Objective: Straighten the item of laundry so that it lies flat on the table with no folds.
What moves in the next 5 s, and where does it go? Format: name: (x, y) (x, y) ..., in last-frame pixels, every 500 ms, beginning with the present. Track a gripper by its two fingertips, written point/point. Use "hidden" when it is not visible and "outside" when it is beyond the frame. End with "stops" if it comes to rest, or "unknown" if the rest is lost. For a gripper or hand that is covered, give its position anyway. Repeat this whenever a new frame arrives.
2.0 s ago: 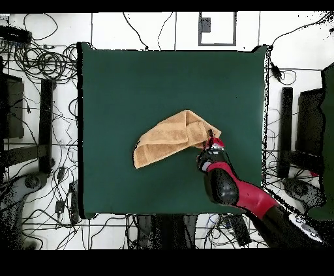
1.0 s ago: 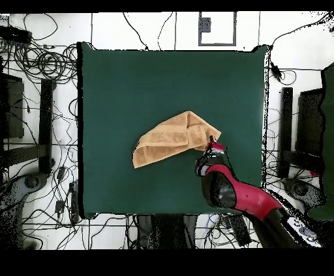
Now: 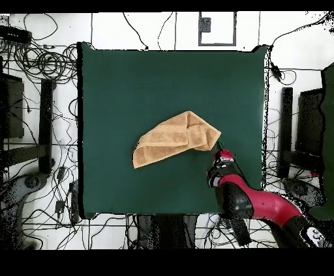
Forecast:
gripper: (220, 145)/(217, 153) (210, 146)/(209, 154) (191, 148)/(192, 156) (194, 147)/(197, 154) (207, 148)/(210, 156) (210, 145)/(213, 152) (208, 145)/(211, 152) (212, 145)/(214, 152) (219, 137)/(221, 144) (226, 133)/(228, 140) (225, 134)/(227, 140)

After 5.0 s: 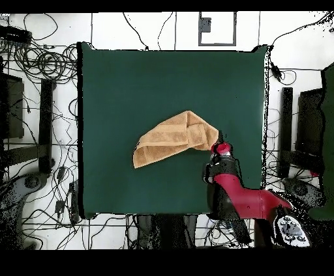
tan towel: (175, 137) (175, 137) (175, 137) (175, 137) (175, 137) (175, 137) (175, 138) (175, 139) (177, 143) (181, 150) (185, 161)
gripper: (225, 134)/(227, 140) (215, 138)/(215, 144) (211, 138)/(211, 144) (211, 136)/(210, 142) (204, 140)/(203, 146) (198, 142)/(197, 148) (193, 148)/(193, 148) (192, 149)/(192, 149) (192, 152)/(192, 152) (196, 167)/(196, 167) (198, 189)/(198, 189)

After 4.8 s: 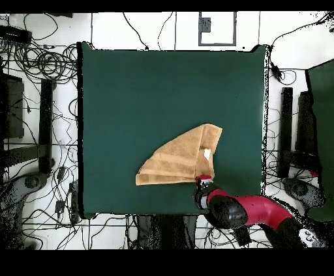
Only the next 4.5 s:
tan towel: (185, 159) (186, 165) (188, 170) (187, 170) (187, 170) (187, 169) (186, 169) stops
gripper: (198, 182)/(198, 182) (198, 196)/(198, 196) (195, 199)/(195, 199) (195, 193)/(196, 198) (196, 192)/(198, 202) (196, 190)/(198, 199) (195, 187)/(197, 196) (192, 181)/(195, 190) stops

